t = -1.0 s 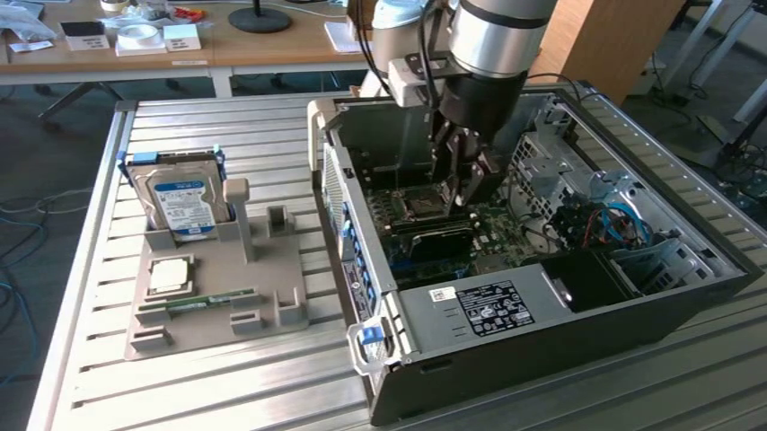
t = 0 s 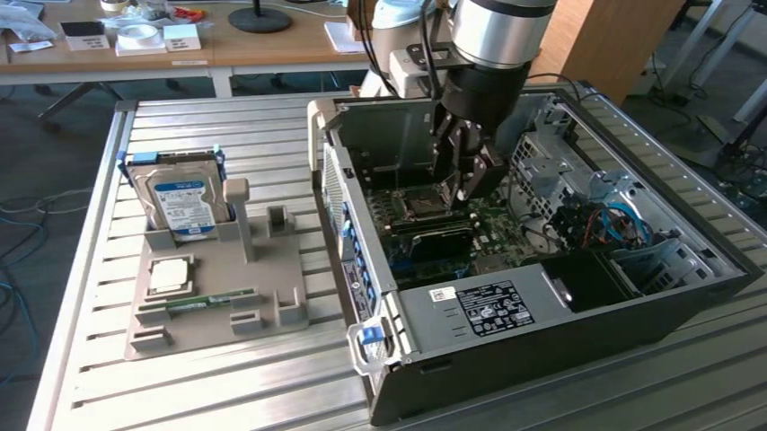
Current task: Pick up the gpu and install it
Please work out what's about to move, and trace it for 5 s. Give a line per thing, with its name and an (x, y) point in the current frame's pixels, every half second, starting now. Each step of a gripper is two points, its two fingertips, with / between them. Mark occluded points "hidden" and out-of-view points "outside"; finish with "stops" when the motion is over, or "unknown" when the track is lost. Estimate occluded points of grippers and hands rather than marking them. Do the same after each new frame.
gripper: (440, 176)/(456, 208) (440, 176)/(456, 208) (440, 176)/(456, 208) (442, 183)/(452, 203) (444, 189)/(449, 198) (447, 193)/(447, 194) stops

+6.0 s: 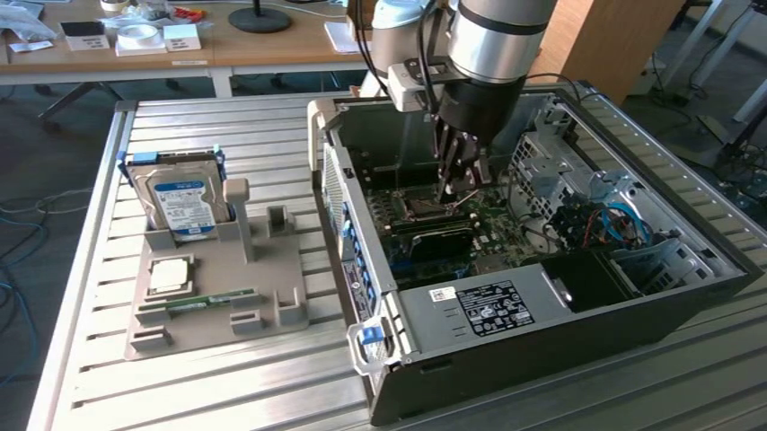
gripper: (444, 201)/(445, 201) (444, 201)/(444, 202) (444, 203)/(444, 203) (443, 203)/(443, 203) (441, 205)/(441, 205) (441, 205)/(441, 206) (442, 206)/(442, 206) (442, 206)/(443, 207) (441, 210)/(441, 211) stops

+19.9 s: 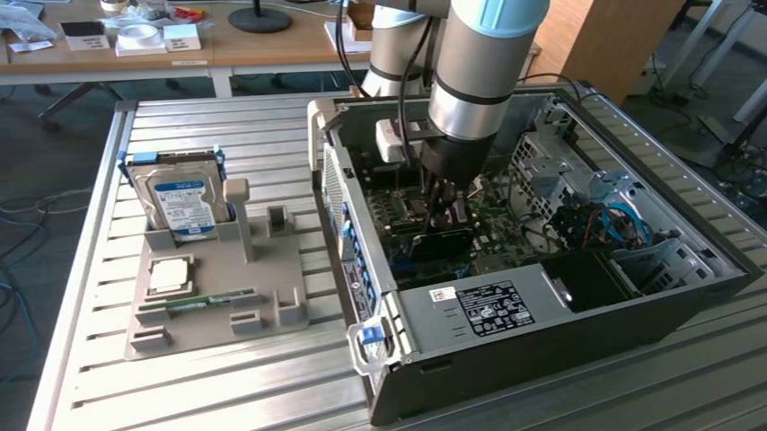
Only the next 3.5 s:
gripper: (431, 231)/(431, 232) (431, 231)/(431, 231) (432, 228)/(432, 228) (433, 222)/(433, 222) (436, 213)/(436, 213) (438, 205)/(438, 205) (441, 197)/(441, 197) (443, 191)/(443, 191)

